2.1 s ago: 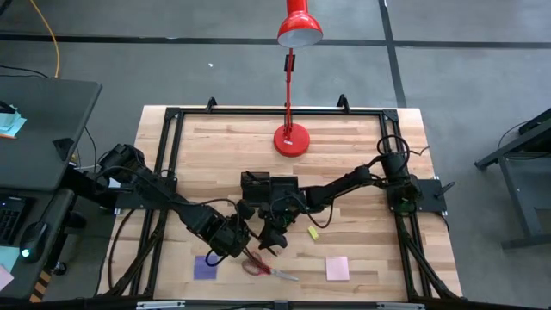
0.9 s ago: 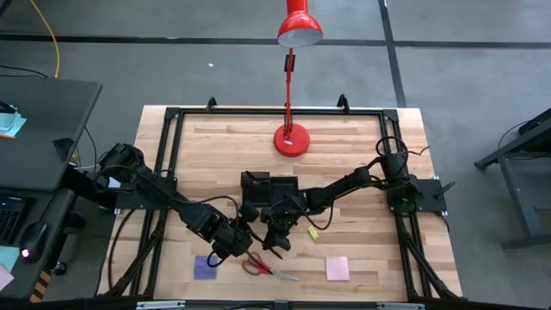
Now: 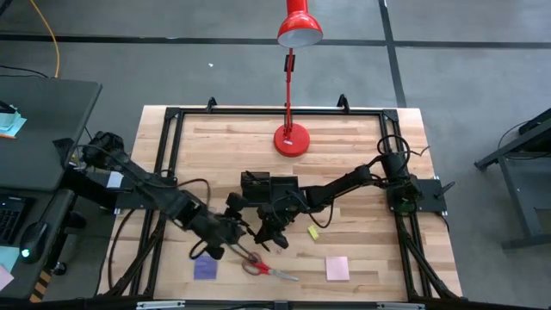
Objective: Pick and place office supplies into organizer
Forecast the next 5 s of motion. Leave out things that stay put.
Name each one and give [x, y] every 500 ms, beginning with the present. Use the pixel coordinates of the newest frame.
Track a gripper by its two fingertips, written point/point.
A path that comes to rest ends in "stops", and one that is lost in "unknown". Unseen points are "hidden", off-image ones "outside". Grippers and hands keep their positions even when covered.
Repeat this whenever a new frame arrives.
black pen: [257, 239] [253, 226] [255, 189] [255, 171] [256, 169] [257, 163] stops
robot's left gripper: [249, 225]/[246, 231] [232, 221]/[231, 228] [221, 251]/[218, 259] [217, 245]/[214, 252] [217, 244]/[213, 251] [217, 243]/[214, 250] [217, 243]/[214, 250] [217, 243]/[214, 250] [217, 244]/[214, 251] [218, 241]/[216, 248] [220, 237]/[218, 244]
robot's right gripper: [255, 243]/[255, 243] [250, 230]/[249, 230] [244, 206]/[244, 205] [243, 175]/[244, 174] [243, 173]/[243, 172] [247, 165]/[247, 165] [254, 154]/[254, 153] [254, 164]/[254, 163] [252, 164]/[256, 156] [245, 179]/[248, 166] [254, 223]/[255, 210]

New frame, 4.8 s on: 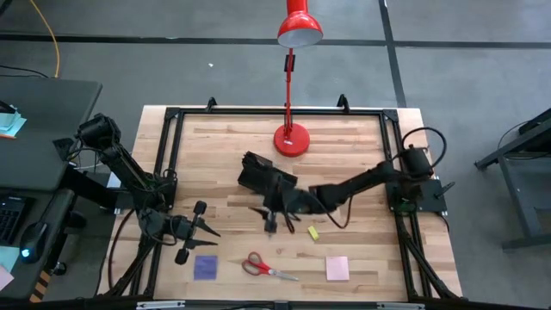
robot's left gripper: [220, 237]/[218, 244] [220, 237]/[218, 244] [221, 235]/[219, 242] [221, 235]/[219, 242] [221, 237]/[219, 244] [236, 246]/[234, 253] [238, 251]/[235, 257] [247, 258]/[243, 263] [253, 258]/[250, 263] [253, 258]/[249, 263] [253, 258]/[252, 259]
robot's right gripper: [248, 206]/[251, 194] [259, 239]/[261, 227] [264, 252]/[266, 241] [268, 254]/[271, 244] [280, 262]/[284, 252] [289, 265]/[291, 253] [306, 258]/[304, 245] [313, 241]/[312, 228] [313, 247]/[311, 235] [313, 247]/[311, 234] [312, 242]/[311, 230]

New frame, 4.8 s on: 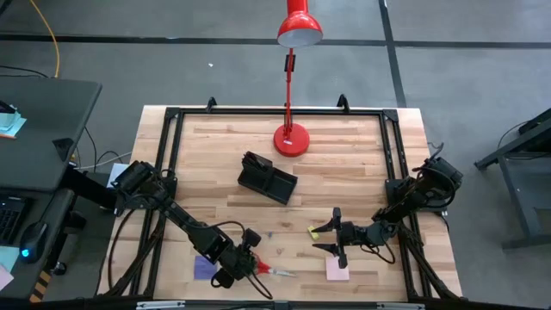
red-handled scissors: [264, 268] [266, 261] [266, 259] [268, 257] [273, 255] [278, 253] [278, 252] [282, 247] [281, 243] [276, 238] [271, 233]
robot's left gripper: [252, 261]/[251, 262] [253, 255]/[252, 256] [253, 252]/[252, 253] [256, 246]/[255, 247] [260, 250]/[259, 251] [264, 244]/[263, 245] [265, 240]/[264, 241] [268, 235]/[267, 236] [269, 237]/[268, 238] [255, 232]/[253, 235] [244, 255]/[242, 259]
robot's right gripper: [312, 245]/[311, 232] [307, 237]/[307, 226] [288, 240]/[288, 231] [277, 247]/[276, 237] [273, 248]/[272, 239] [272, 249]/[271, 239] [273, 250]/[273, 240] [274, 250]/[273, 241] [274, 242]/[274, 241] [274, 241]/[274, 240] [264, 233]/[264, 232]

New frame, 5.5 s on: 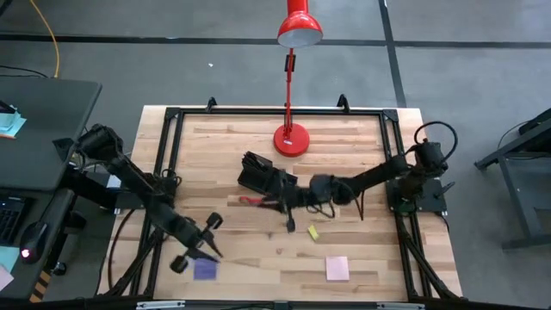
red-handled scissors: [262, 204] [261, 161] [254, 147] [252, 148] [251, 154] [253, 162] [253, 161] stops
robot's left gripper: [224, 258]/[221, 262] [230, 237]/[227, 240] [237, 223]/[236, 227] [238, 224]/[236, 227] [238, 224]/[236, 227] [238, 224]/[236, 228] [238, 225]/[236, 228] [238, 225]/[236, 229] [225, 240]/[224, 243] [219, 242]/[218, 245] [203, 260]/[203, 263]
robot's right gripper: [257, 205]/[257, 204] [256, 161]/[256, 160] [247, 147]/[247, 146] [246, 145]/[246, 145] [245, 148]/[245, 148] [245, 153]/[246, 146] [242, 164]/[242, 156] [242, 167]/[241, 158] [244, 216]/[242, 207] [267, 243]/[266, 233] [278, 250]/[278, 240]

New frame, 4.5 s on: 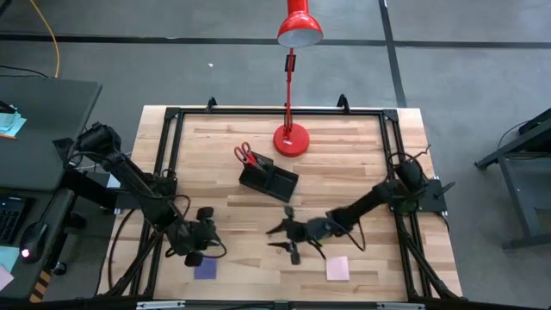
purple sticky note pad: [205, 267] [205, 267] [205, 267] [205, 267] [206, 270] [207, 264] [212, 253] [212, 253] [212, 254] [213, 257] [214, 258]
robot's left gripper: [219, 242]/[218, 245] [203, 260]/[203, 263] [204, 268]/[203, 274] [202, 264]/[198, 281] [203, 264]/[201, 277] [203, 273]/[203, 273] [206, 261]/[206, 261] [208, 262]/[208, 263] [208, 244]/[205, 260] [210, 251]/[205, 265] [211, 255]/[208, 265]
robot's right gripper: [267, 243]/[266, 233] [278, 250]/[278, 240] stops

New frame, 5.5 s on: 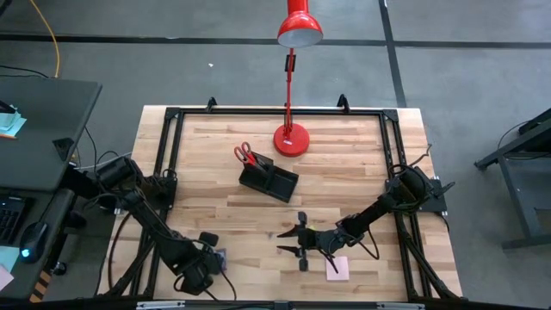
black desk organizer: [269, 177] [269, 177] [269, 177] [269, 177] [269, 177] [269, 177] [267, 177] [267, 176] [262, 169] stops
purple sticky note pad: [215, 259] [233, 238] [250, 217] hidden hidden hidden hidden [278, 181] [274, 176] stops
robot's left gripper: [211, 262]/[210, 263] [222, 243]/[222, 243] [240, 215]/[240, 215] [266, 187]/[266, 187] [274, 173]/[274, 173] [272, 172]/[272, 172] [270, 179]/[270, 179] [270, 175]/[268, 180] [272, 164]/[268, 179] [284, 205]/[280, 225] [265, 255]/[259, 276]
robot's right gripper: [277, 246]/[277, 238] [277, 246]/[277, 237] [284, 259]/[283, 250] [289, 262]/[289, 254] [290, 260]/[290, 252] [289, 260]/[290, 251] [289, 259]/[290, 250] [290, 258]/[290, 249] [290, 258]/[291, 249] [291, 255]/[291, 247] [291, 253]/[293, 244]

